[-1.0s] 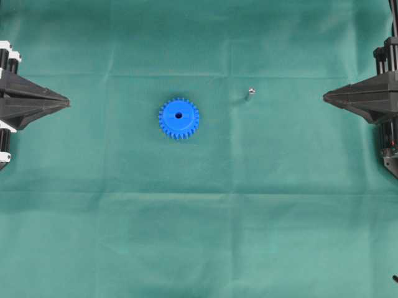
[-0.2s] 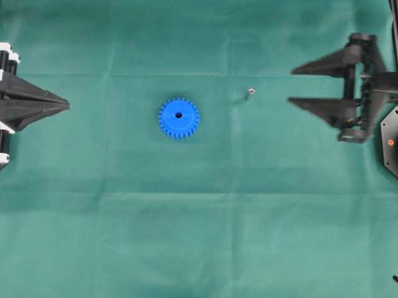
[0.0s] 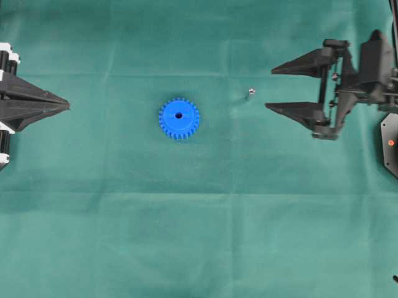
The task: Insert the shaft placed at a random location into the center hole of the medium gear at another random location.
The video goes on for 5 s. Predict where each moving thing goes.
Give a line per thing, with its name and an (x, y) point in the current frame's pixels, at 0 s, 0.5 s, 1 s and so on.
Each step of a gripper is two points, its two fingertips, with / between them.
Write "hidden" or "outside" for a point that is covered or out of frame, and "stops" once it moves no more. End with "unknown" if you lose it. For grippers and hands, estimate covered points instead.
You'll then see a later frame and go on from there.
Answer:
small metal shaft: (250, 94) (250, 94) (250, 94) (250, 95) (250, 93) (252, 87) (248, 85) (221, 92) (188, 101) (178, 104) (178, 106)
robot's right gripper: (264, 105)/(269, 67) (247, 107)/(254, 75) (243, 108)/(251, 77) (242, 99)/(246, 86) (244, 95)/(245, 90) (245, 84)/(246, 79) (245, 82)/(246, 77) (210, 93)/(211, 88) (176, 102)/(177, 96) (169, 105)/(170, 99) (169, 106)/(170, 101)

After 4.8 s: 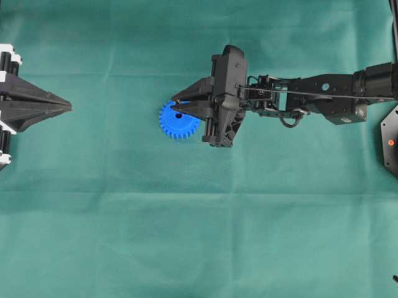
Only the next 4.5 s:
small metal shaft: (178, 104) (178, 109) (177, 110) (177, 106) (177, 108) (178, 112) stops
robot's right gripper: (169, 105)/(169, 100) (170, 109)/(171, 104) (170, 111)/(170, 105) (168, 106)/(169, 101) (169, 109)/(169, 104) (170, 113)/(171, 107) (171, 115)/(172, 110) (170, 123)/(173, 102) (169, 127)/(173, 94) (170, 123)/(175, 88)

